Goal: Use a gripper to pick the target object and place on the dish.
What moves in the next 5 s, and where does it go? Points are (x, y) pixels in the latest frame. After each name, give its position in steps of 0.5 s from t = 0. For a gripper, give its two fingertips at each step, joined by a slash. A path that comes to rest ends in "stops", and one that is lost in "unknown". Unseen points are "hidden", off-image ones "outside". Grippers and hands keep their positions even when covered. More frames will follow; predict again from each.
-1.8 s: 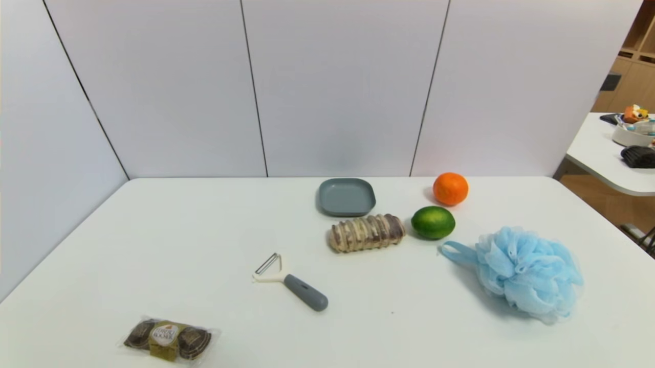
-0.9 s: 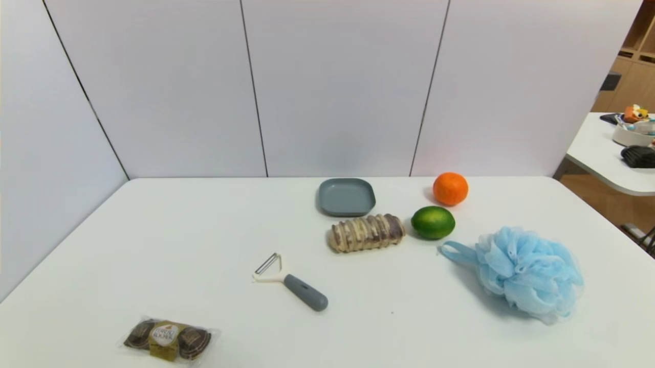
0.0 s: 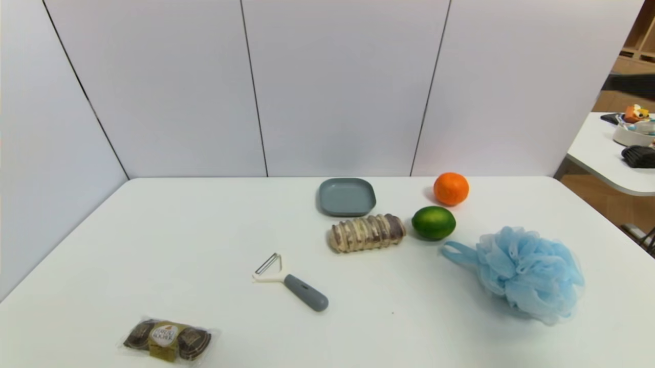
blue mesh bath sponge: (526, 272) (526, 272) (526, 272) (526, 272) (527, 273) (528, 278) (521, 279) (515, 280) (516, 281) (533, 277) (542, 260)
robot's right gripper: (605, 85)/outside (570, 213)/(625, 190) (570, 246)/(618, 229) (536, 247)/(582, 234) (510, 253)/(551, 242) (510, 279)/(551, 266) (501, 292)/(540, 278) (486, 297)/(523, 282) (495, 299)/(523, 286) (505, 293)/(521, 285) (533, 287)/(549, 277)

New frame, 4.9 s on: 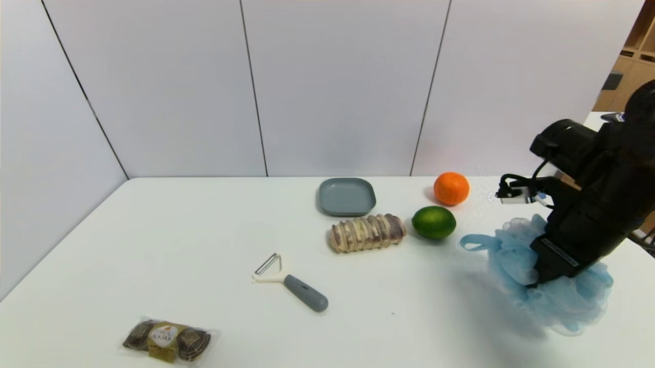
blue mesh bath sponge: (548, 273) (503, 176) (458, 80) (396, 133) (363, 162) (347, 178) (347, 178) (345, 180) (342, 181) stops
robot's right gripper: (529, 289)/(544, 279) (508, 190)/(525, 181) (436, 99)/(453, 90) (375, 150)/(389, 141) (340, 174)/(352, 165) (342, 185)/(353, 176) (344, 187)/(355, 178) (340, 187)/(351, 178) (332, 193)/(353, 175) (331, 190)/(357, 168) (335, 190)/(362, 167)

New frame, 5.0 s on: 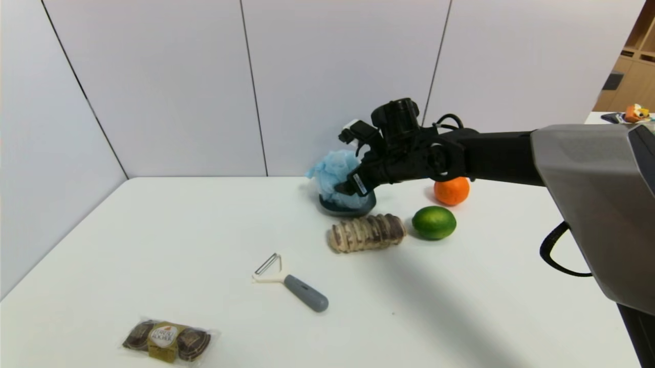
robot's right gripper: (335, 190)/(362, 167) (339, 170)/(368, 146) (371, 94)/(412, 66) outside outside outside outside outside outside stops

